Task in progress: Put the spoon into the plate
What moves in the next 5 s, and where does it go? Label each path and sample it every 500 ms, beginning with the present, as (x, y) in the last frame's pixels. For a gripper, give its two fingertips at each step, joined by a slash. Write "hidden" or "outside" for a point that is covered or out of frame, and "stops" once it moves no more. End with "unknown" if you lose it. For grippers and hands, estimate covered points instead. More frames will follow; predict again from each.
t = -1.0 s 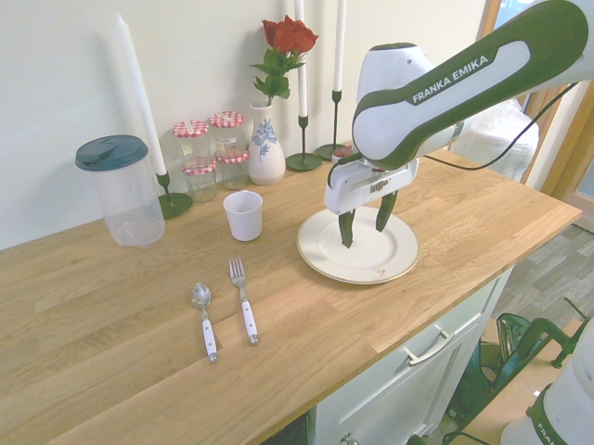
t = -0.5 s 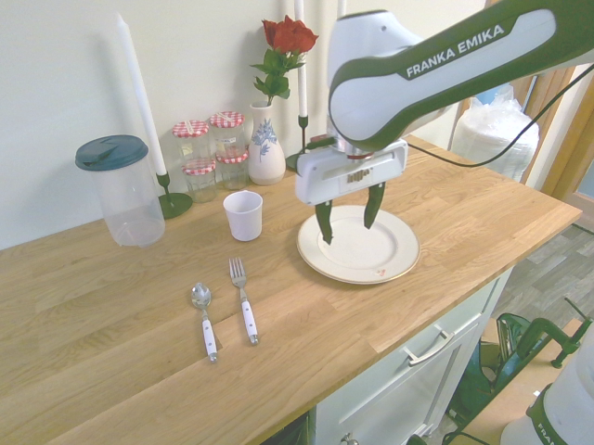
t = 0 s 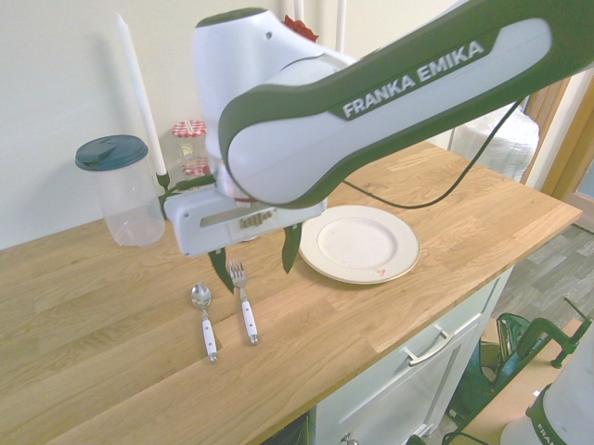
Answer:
white-handled spoon: (205, 321) (205, 321) (205, 321) (205, 321) (202, 320) (198, 320) (246, 278) (308, 225) (346, 203) (347, 228) (344, 236)
Franka robot gripper: (233, 293)/(287, 273) (196, 336)/(252, 318) (188, 348)/(244, 330) (190, 352)/(231, 338) (194, 353)/(221, 343) (199, 352)/(212, 346) (253, 304)/(263, 300) (319, 246)/(328, 242) (359, 221)/(367, 217) (360, 245)/(368, 241) (356, 254)/(365, 249)

